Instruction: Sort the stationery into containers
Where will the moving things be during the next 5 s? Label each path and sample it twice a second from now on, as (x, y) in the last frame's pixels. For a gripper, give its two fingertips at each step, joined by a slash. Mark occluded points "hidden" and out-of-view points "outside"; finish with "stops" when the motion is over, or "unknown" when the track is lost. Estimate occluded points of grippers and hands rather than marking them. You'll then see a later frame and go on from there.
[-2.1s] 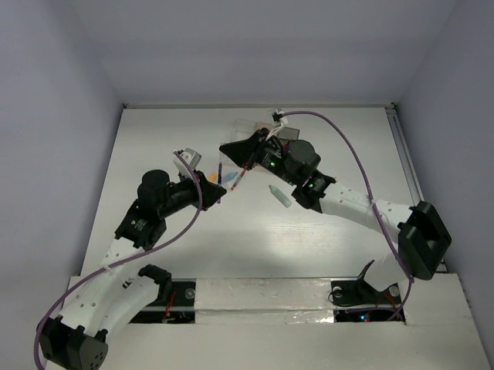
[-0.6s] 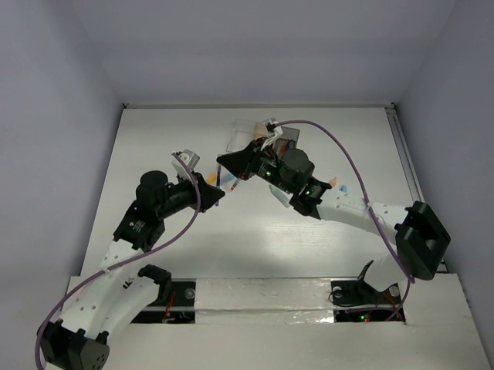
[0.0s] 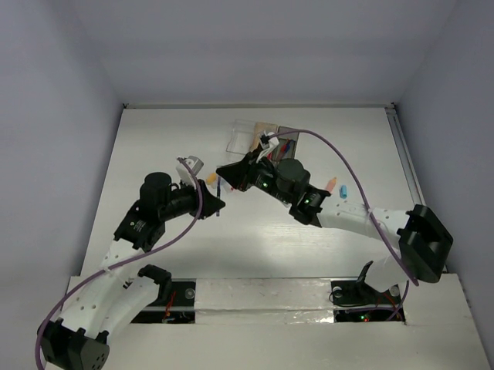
purple pen: (218, 196) (216, 193) (214, 172) (220, 177) (228, 187) (228, 187) (228, 187) (232, 190) (233, 192) (232, 191) (233, 187)
clear pen cap: (219, 173) (219, 170) (214, 148) (221, 153) (230, 163) (230, 163) (229, 163) (237, 167) (236, 169) (235, 167) (236, 163)
robot's left gripper: (222, 200)/(224, 201) (223, 205)/(224, 206) (218, 169)/(219, 170) (228, 187)/(229, 188) (234, 192)/(234, 194) (234, 192)/(235, 194) (234, 192)/(235, 193) (237, 194)/(237, 195) (237, 195)/(238, 196) (236, 195)/(237, 196) (236, 189)/(239, 191)
robot's right gripper: (216, 173)/(218, 172) (221, 188)/(222, 187) (232, 233)/(232, 233) (238, 177)/(249, 161) (224, 167)/(229, 155) (223, 161)/(224, 157) (221, 161)/(221, 160) (229, 164)/(229, 163) (230, 166)/(231, 165) (228, 166)/(229, 165) (227, 160)/(228, 159)

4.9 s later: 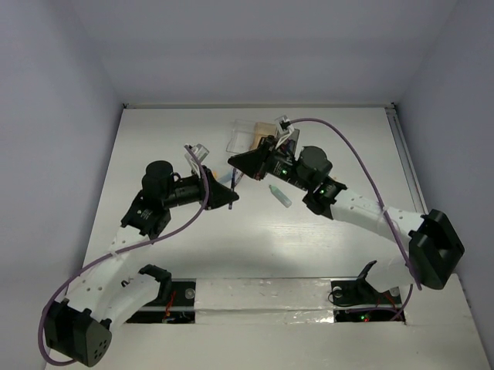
purple pen: (232, 189) (238, 180) (270, 152) (287, 144) (285, 148) stops
clear pen cap: (235, 165) (242, 157) (276, 133) hidden hidden hidden hidden hidden hidden hidden hidden
robot's left gripper: (237, 193)/(238, 194) (231, 179)/(241, 186) (217, 177)/(236, 189) (206, 175)/(228, 185) (205, 175)/(228, 184) (201, 174)/(224, 182) (191, 170)/(216, 176) (191, 170)/(215, 176) (190, 170)/(215, 176) (191, 170)/(215, 176) (201, 173)/(219, 179)
robot's right gripper: (228, 161)/(228, 160) (237, 150)/(238, 150) (286, 116)/(287, 117) (290, 121)/(291, 121) (282, 129)/(290, 131) (283, 123)/(283, 123) (238, 171)/(248, 168) (238, 175)/(249, 173) (240, 175)/(248, 174) (243, 173)/(248, 173) (255, 180)/(255, 180)

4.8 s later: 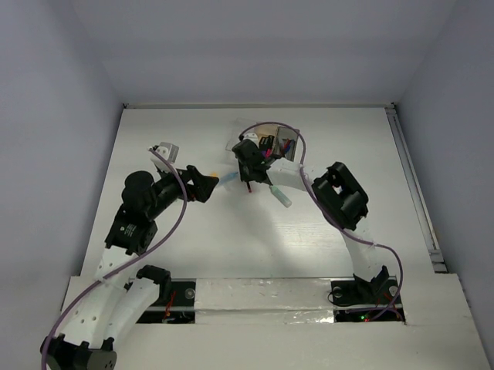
red pen: (246, 177) (244, 163) (216, 167) (213, 166) (209, 167) (199, 163) (194, 163) (195, 164) (196, 164) (198, 165) (210, 170)
robot's left gripper: (195, 172)/(217, 178) (209, 177)/(225, 182) (215, 178)/(227, 182) (221, 178)/(223, 179) (216, 179)/(218, 179) (207, 174)/(209, 175) (202, 175)/(204, 175) (202, 175)/(204, 176) (202, 175)/(204, 176) (203, 176)/(205, 176) (221, 181)/(222, 182)
robot's right gripper: (247, 174)/(247, 174) (242, 157)/(242, 157) (215, 162)/(215, 162) (212, 163)/(212, 163) (213, 170)/(216, 168) (230, 166)/(230, 166) (226, 185)/(232, 183) (225, 186)/(232, 182) (226, 188)/(230, 186) (233, 189)/(233, 189) (238, 152)/(238, 152)

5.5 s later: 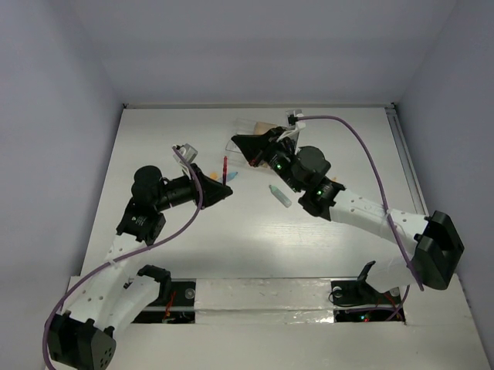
red pen: (225, 176) (225, 176) (225, 176) (225, 175) (225, 175) (223, 174) (222, 179) (224, 183) (226, 186) stops
clear pen cap: (235, 139) (230, 142) (225, 145) (225, 145) (225, 145) (224, 149) (225, 155) (227, 159) (229, 161) stops
robot's left gripper: (231, 188)/(232, 190) (232, 188)/(233, 189) (231, 188)/(232, 189) (231, 188)/(232, 189) (230, 187)/(231, 188) (229, 187)/(230, 188) (227, 190)/(228, 191) (228, 194)/(230, 195) (230, 197)/(231, 198) (233, 201)/(234, 202) (234, 200)/(235, 201)
robot's right gripper: (235, 134)/(235, 134) (229, 137)/(229, 137) (226, 140)/(226, 140) (227, 137)/(227, 137) (227, 140)/(227, 140) (224, 146)/(224, 146) (225, 154)/(225, 154) (227, 159)/(227, 159) (229, 165)/(229, 165) (226, 168)/(226, 168) (235, 170)/(236, 170)

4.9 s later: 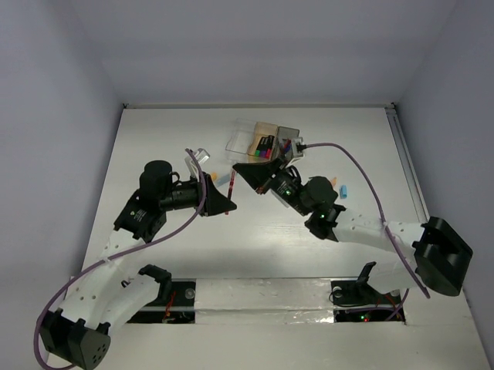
red pen: (230, 192) (224, 173) (223, 165) (228, 166) (253, 148) (277, 141) (283, 149) (279, 152) (279, 152) hidden hidden
clear pen cap: (234, 166) (224, 148) (224, 140) (230, 141) (259, 126) hidden hidden hidden hidden hidden hidden
pale green highlighter: (280, 196) hidden hidden hidden (280, 196) (280, 196) (280, 196) (280, 196) (280, 195) (276, 191) (254, 179)
robot's left gripper: (234, 202)/(235, 203) (228, 171)/(229, 173) (231, 182)/(232, 183) (235, 187)/(235, 188) (227, 185)/(233, 189) (211, 187)/(228, 197) (206, 186)/(226, 197) stops
robot's right gripper: (233, 169)/(233, 169) (235, 216)/(241, 210) (234, 179)/(241, 167) (220, 173)/(221, 172) (246, 141)/(247, 141) (279, 138)/(280, 138) (280, 139)/(281, 139) (277, 140)/(289, 142) (273, 181)/(289, 178) (272, 197)/(287, 191) (269, 192)/(273, 190)

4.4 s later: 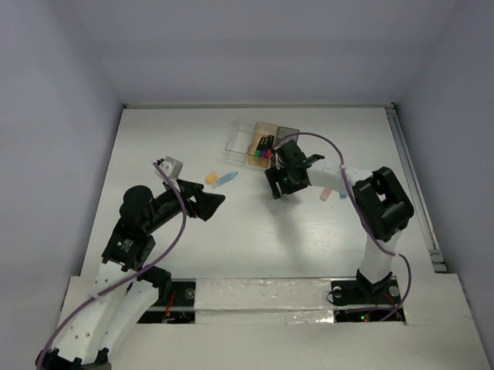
pale green highlighter: (279, 193) (257, 181) (231, 174) (211, 180) (208, 180) (195, 170) (175, 156) (178, 157) (184, 158) (188, 161) (197, 163)
robot's left gripper: (204, 185)/(224, 196) (205, 186)/(224, 196) (212, 190)/(228, 197) (210, 188)/(221, 192) (212, 189)/(214, 189) (206, 185)/(209, 186) (182, 159)/(186, 160) (189, 161)/(193, 163) (195, 166)/(198, 167) (197, 167)/(200, 168) (205, 170)/(208, 172)
robot's right gripper: (274, 197)/(290, 191) (271, 193)/(275, 192) (223, 167)/(227, 166) (205, 177)/(209, 175) (203, 177)/(207, 175) (223, 158)/(226, 157) (201, 184)/(201, 184) (171, 199)/(183, 193) (168, 198)/(180, 190) (175, 192)/(179, 189) (216, 205)/(221, 202)

